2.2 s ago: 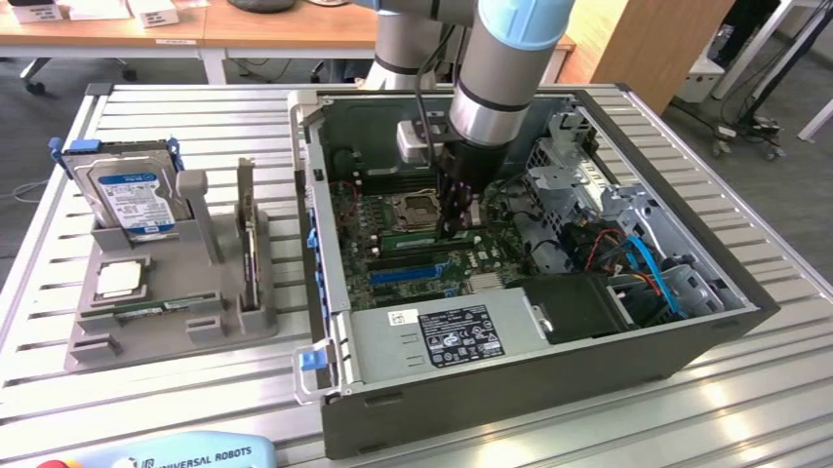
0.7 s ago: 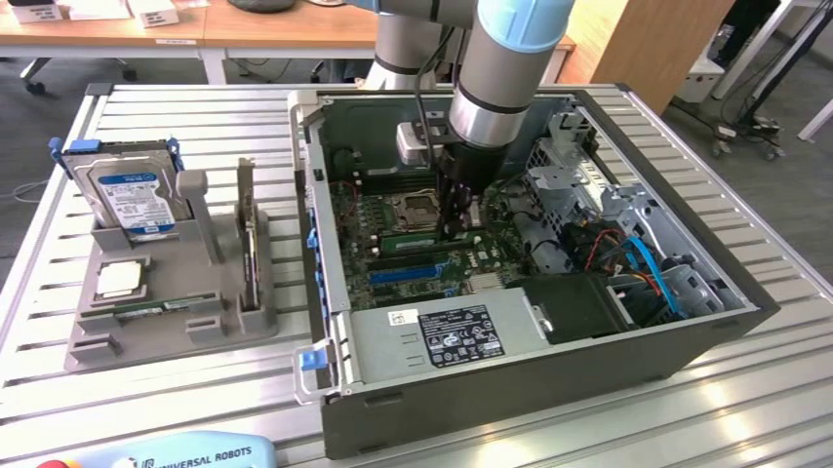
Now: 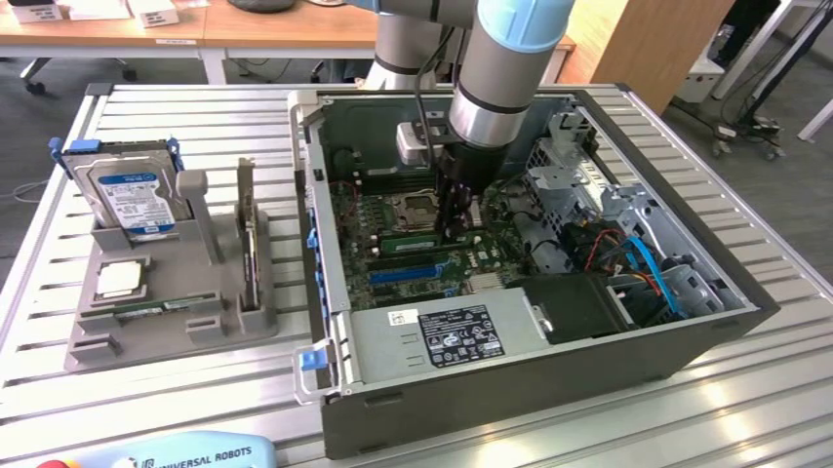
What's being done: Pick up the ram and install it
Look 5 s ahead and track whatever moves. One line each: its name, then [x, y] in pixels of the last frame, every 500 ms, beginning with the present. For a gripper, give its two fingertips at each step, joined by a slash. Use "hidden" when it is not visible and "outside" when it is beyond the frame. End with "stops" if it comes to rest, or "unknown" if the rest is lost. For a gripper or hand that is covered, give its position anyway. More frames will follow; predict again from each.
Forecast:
gripper: [441, 230]/[446, 242] [442, 229]/[446, 242] [442, 227]/[447, 239] [443, 223]/[448, 235] [444, 220]/[449, 232] [445, 216]/[450, 228] [446, 212]/[451, 225] stops

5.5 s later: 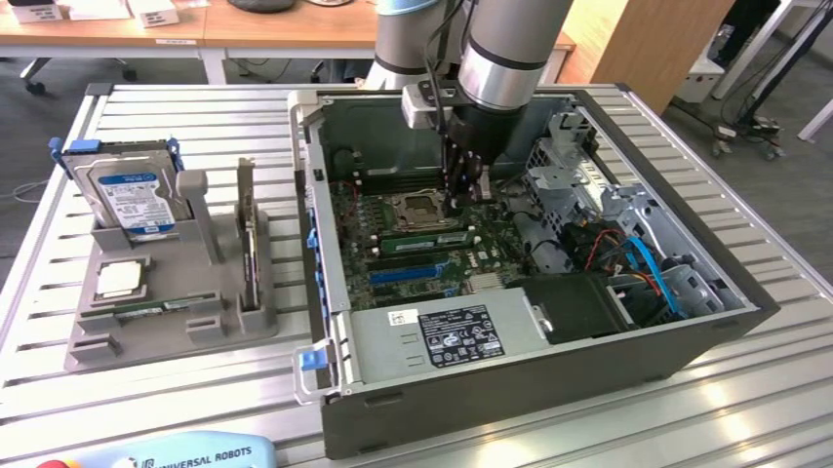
gripper: [449, 211]/[451, 216] [450, 213]/[450, 213] [450, 213]/[450, 213] [451, 213]/[451, 213] [454, 213]/[454, 213] [461, 212]/[461, 212] [468, 212]/[468, 212] [476, 211]/[476, 211] stops

